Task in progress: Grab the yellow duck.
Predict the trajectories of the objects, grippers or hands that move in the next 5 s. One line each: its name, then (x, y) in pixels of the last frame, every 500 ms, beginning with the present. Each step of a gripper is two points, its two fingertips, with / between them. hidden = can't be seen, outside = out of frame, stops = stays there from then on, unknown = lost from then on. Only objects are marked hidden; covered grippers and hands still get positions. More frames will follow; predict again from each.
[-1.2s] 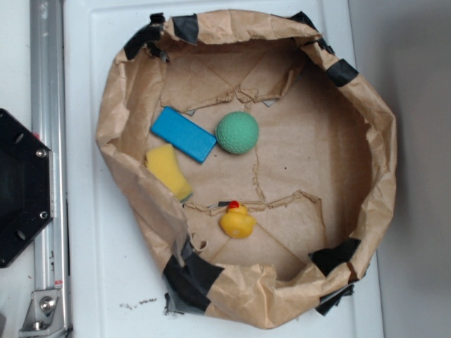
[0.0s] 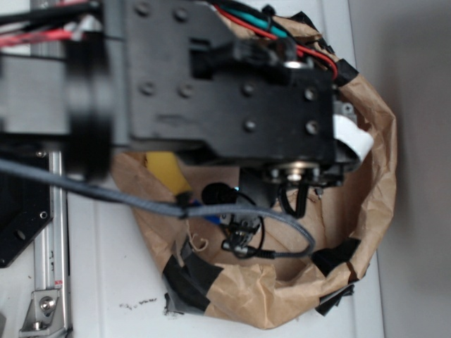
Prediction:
robot's right gripper: (261, 104)/(252, 178) (274, 105)/(262, 172) (274, 105)/(261, 172) (267, 121)/(248, 184) (271, 128)/(250, 190) (274, 136)/(252, 198) (271, 138)/(250, 197) (259, 174)/(235, 227) (243, 228)/(214, 280) (236, 253)/(204, 303) (244, 246)/(224, 280)

